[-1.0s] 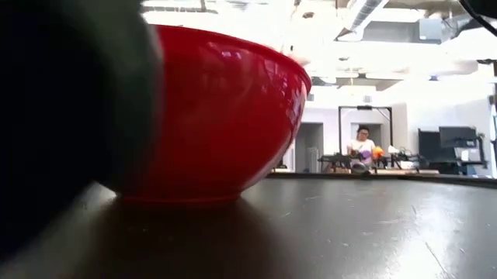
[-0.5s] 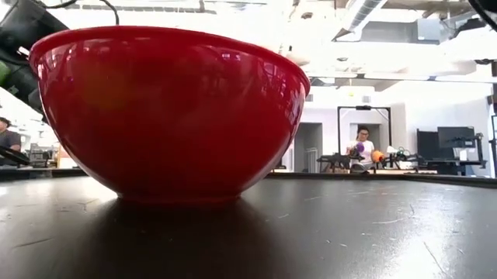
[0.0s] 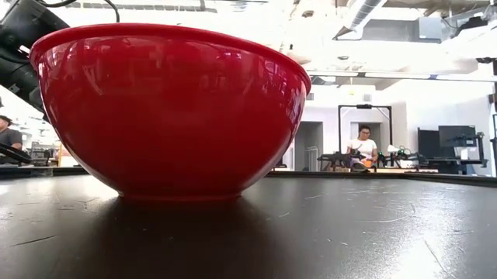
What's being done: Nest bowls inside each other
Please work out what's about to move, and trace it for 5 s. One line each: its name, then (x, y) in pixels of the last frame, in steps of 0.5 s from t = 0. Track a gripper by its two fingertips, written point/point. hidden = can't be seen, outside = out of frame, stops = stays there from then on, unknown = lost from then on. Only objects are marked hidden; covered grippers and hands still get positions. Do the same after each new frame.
right gripper: outside outside outside (206, 27)/(212, 34) (194, 60)/(206, 70) (198, 60)/(216, 76) (207, 47)/(223, 65) (260, 21)/(271, 38) (338, 3)/(348, 24) (383, 18)/(396, 53) (392, 37)/(405, 74)

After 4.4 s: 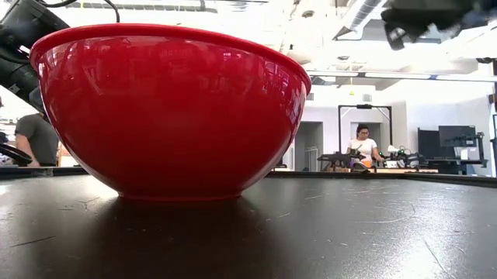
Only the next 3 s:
right gripper: (381, 15)/(394, 49) (390, 34)/(403, 69) (399, 52)/(413, 90) (406, 76)/(420, 109) (410, 100)/(424, 122) stops

